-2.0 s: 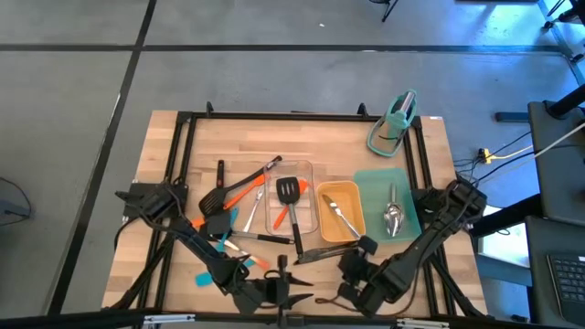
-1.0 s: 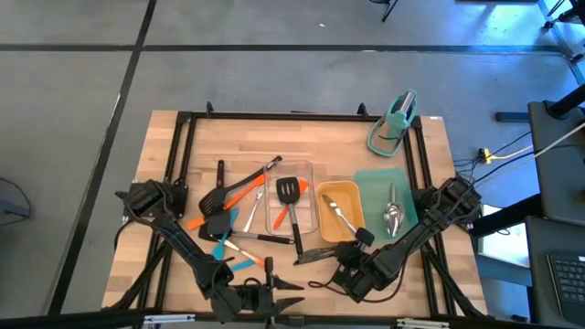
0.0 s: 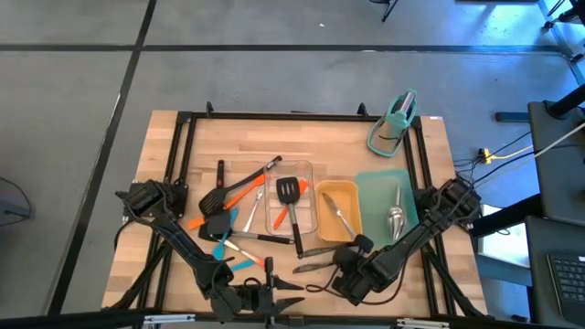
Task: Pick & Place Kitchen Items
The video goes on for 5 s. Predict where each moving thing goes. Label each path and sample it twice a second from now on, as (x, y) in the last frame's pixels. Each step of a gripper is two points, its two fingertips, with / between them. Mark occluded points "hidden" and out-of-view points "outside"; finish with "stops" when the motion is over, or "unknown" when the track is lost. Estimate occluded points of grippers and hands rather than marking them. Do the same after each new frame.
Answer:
robot's left gripper: (304, 289)/(305, 297) (304, 289)/(305, 297) (304, 289)/(305, 297) (304, 290)/(305, 298) (304, 299)/(303, 308) (312, 282)/(312, 290) (325, 274)/(325, 280) (318, 275)/(319, 282) (319, 276)/(319, 283) (317, 281)/(318, 288) (317, 282)/(317, 288)
robot's right gripper: (341, 264)/(341, 264) (341, 266)/(341, 266) (342, 265)/(342, 264) (346, 255)/(347, 253) (352, 296)/(352, 295) (352, 290)/(352, 289) (346, 291)/(346, 289) (346, 292)/(345, 286) (340, 280)/(339, 270) (342, 267)/(343, 257) (340, 274)/(342, 264)

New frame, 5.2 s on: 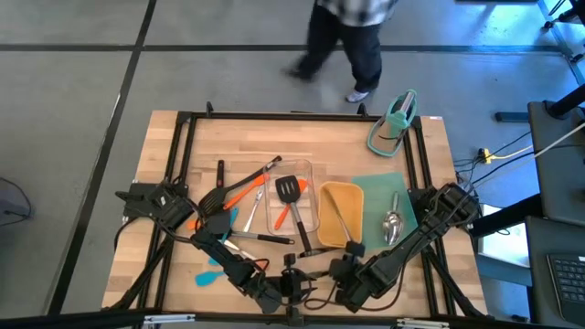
dark metal table knife: (330, 272) (330, 275) (330, 276) (330, 276) (330, 276) (331, 277) (331, 277) (331, 279) (331, 279) (331, 281) (333, 288)
robot's left gripper: (316, 282)/(317, 289) (315, 282)/(315, 289) (315, 282)/(315, 289) (315, 282)/(315, 289) (314, 285)/(314, 292) (310, 292)/(310, 299) (303, 290)/(304, 296) (296, 289)/(298, 296) stops
robot's right gripper: (336, 279)/(339, 270) (336, 282)/(338, 272) (340, 276)/(341, 266) (335, 272)/(336, 262) (341, 285)/(346, 278) (339, 271)/(339, 271) (339, 268)/(339, 268) (344, 276)/(344, 276) (340, 266)/(340, 266) (343, 271)/(343, 271) (346, 286)/(346, 286)

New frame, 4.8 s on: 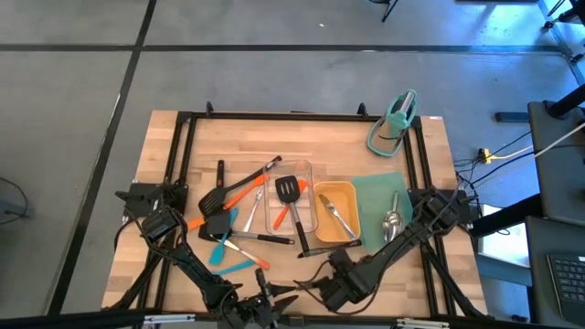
yellow tray: (336, 211) (336, 211) (336, 211) (335, 200) stops
silver butter knife: (336, 216) (336, 216) (336, 216) (336, 205) stops
clear plastic container: (291, 197) (291, 197) (291, 197) (291, 197) (290, 196) (291, 192) (291, 187) stops
small orange spatula: (291, 203) (291, 203) (291, 203) (291, 203) (290, 202) (290, 199) (291, 194) stops
robot's left gripper: (296, 289)/(298, 295) (296, 289)/(298, 296) (296, 289)/(298, 295) (296, 289)/(298, 295) (299, 274)/(301, 280) (299, 246)/(301, 249) (299, 225)/(299, 225) (294, 255)/(294, 255) (310, 297)/(310, 297) (312, 289)/(312, 289) (311, 290)/(311, 290)
robot's right gripper: (345, 280)/(345, 280) (344, 274)/(344, 274) (344, 250)/(344, 249) (337, 231)/(337, 231) (332, 240)/(332, 240) (329, 268)/(329, 268) (329, 274)/(329, 274) (338, 295)/(338, 295) (346, 302)/(346, 302) (346, 311)/(346, 311) (343, 298)/(343, 298)

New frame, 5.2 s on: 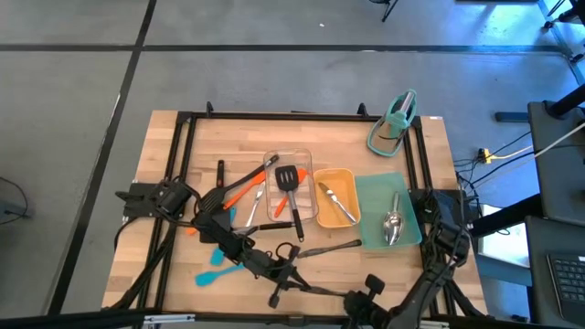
dark metal table knife: (334, 292) (333, 292) (330, 289) (327, 285) (325, 283) (324, 283) stops
robot's left gripper: (311, 290)/(311, 290) (310, 290)/(310, 290) (309, 290)/(309, 290) (311, 287)/(310, 287) (309, 290)/(307, 295) (306, 290)/(304, 296) (304, 295)/(302, 301) stops
robot's right gripper: (345, 294)/(345, 294) (341, 296)/(341, 296) (331, 287)/(331, 287) (329, 293)/(329, 292) (343, 306)/(348, 298) (331, 304)/(336, 295) (346, 306)/(349, 295) (345, 294)/(349, 284) (335, 292)/(339, 283) (335, 291)/(338, 282) (334, 292)/(336, 287)

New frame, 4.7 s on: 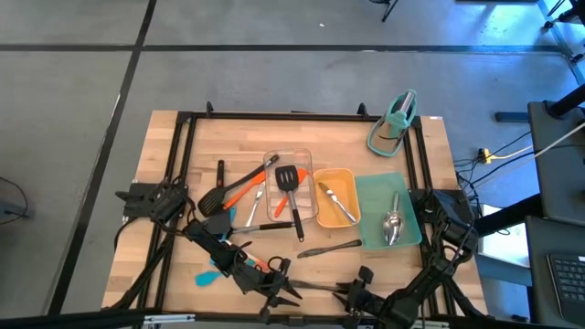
robot's left gripper: (302, 300)/(300, 306) (305, 295)/(303, 301) (306, 281)/(304, 287) (305, 281)/(304, 287) (305, 274)/(303, 279) (305, 276)/(303, 280) (306, 275)/(304, 279) (307, 272)/(304, 277) (304, 270)/(304, 272) (302, 276)/(302, 277) (300, 279)/(300, 279)
robot's right gripper: (334, 293)/(337, 284) (334, 291)/(336, 286) (333, 291)/(335, 287) (332, 293)/(334, 289) (331, 294)/(333, 290) (330, 292)/(332, 288) (328, 292)/(330, 288) (324, 294)/(326, 290) (323, 294)/(325, 290) (324, 296)/(326, 291) (314, 306)/(318, 293)

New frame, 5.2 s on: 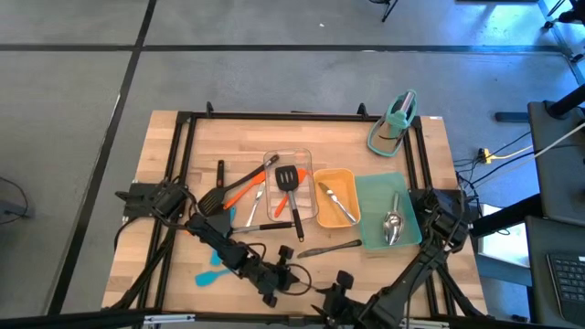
dark metal table knife: (313, 287) (306, 290) (305, 290) (301, 292) (297, 291) (298, 271) (314, 243) (313, 230) (341, 247) (348, 206) (340, 200)
robot's left gripper: (298, 282)/(298, 282) (296, 284)/(296, 284) (296, 284)/(296, 285) (296, 286)/(295, 288) (284, 288)/(281, 305) (244, 301)/(240, 321) (232, 305)/(228, 326) (226, 310)/outside stops
robot's right gripper: (311, 305)/(316, 291) (309, 300)/(313, 287) (311, 297)/(314, 289) (310, 298)/(311, 297) (303, 303)/(304, 302) (314, 281)/(315, 280) (318, 251)/(318, 250) (313, 240)/(314, 239) (347, 252)/(347, 252) (360, 224)/(361, 224) (343, 210)/(344, 210)

